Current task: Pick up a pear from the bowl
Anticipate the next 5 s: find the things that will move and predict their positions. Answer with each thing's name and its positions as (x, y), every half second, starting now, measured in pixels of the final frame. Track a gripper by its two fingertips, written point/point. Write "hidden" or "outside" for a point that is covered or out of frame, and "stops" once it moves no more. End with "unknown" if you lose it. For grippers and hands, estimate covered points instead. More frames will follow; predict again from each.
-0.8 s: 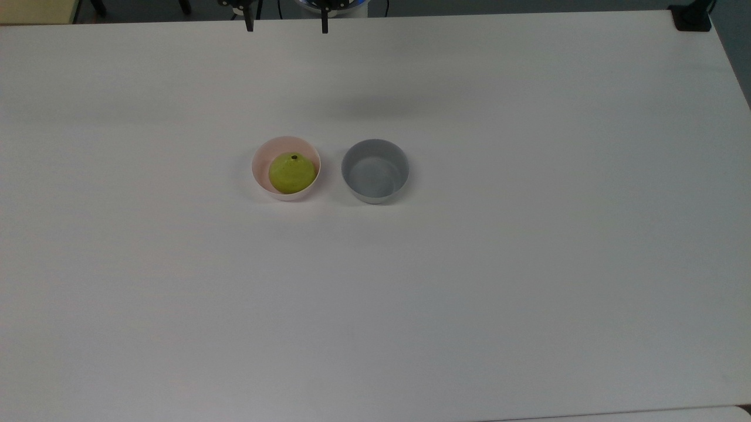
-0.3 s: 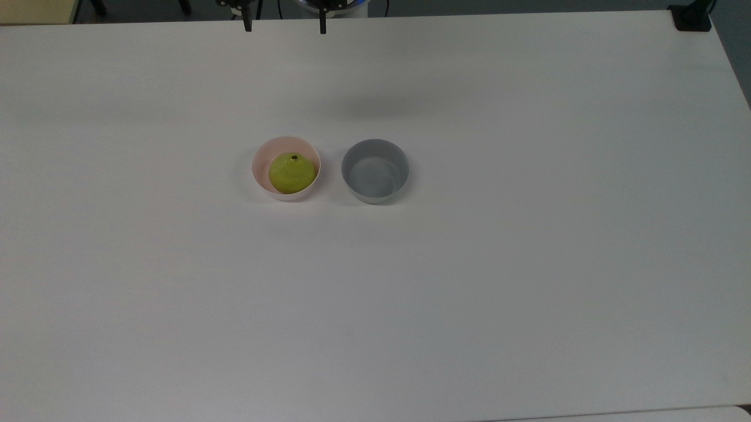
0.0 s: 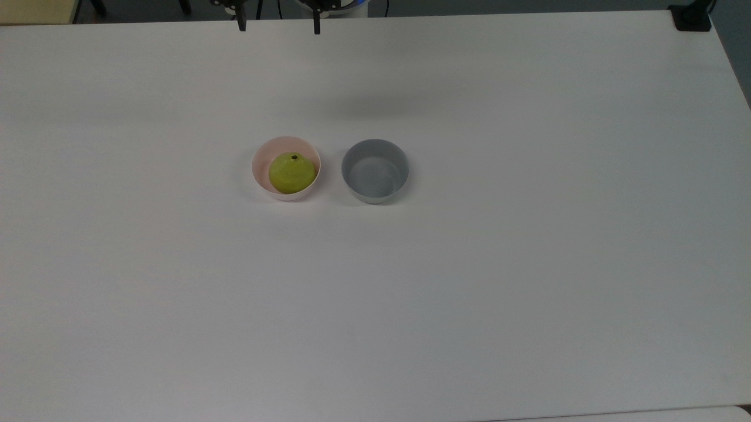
gripper: (245, 25)/(312, 27) (240, 36)/(306, 39) (234, 67)/(296, 71) (240, 98)/(298, 99) (251, 134)/(305, 133) (257, 151)/(310, 150) (263, 164)/(311, 162) (268, 169)/(309, 167) (270, 171)/(311, 169) stops

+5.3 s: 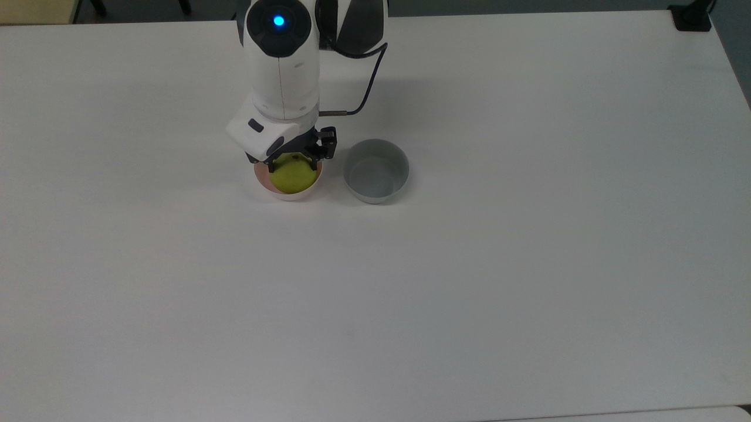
green pear: (293, 172) (289, 155) (279, 141) (223, 145) (184, 161) (179, 180) (181, 189) stops
gripper: (274, 171)/(312, 168) (267, 151)/(308, 149) (258, 134)/(301, 133) (198, 136)/(242, 137) (151, 158)/(194, 161) (157, 177)/(198, 180) (160, 184)/(199, 187) (152, 182)/(204, 185) (139, 170)/(195, 175) (186, 136)/(246, 139) (260, 114)/(322, 115)

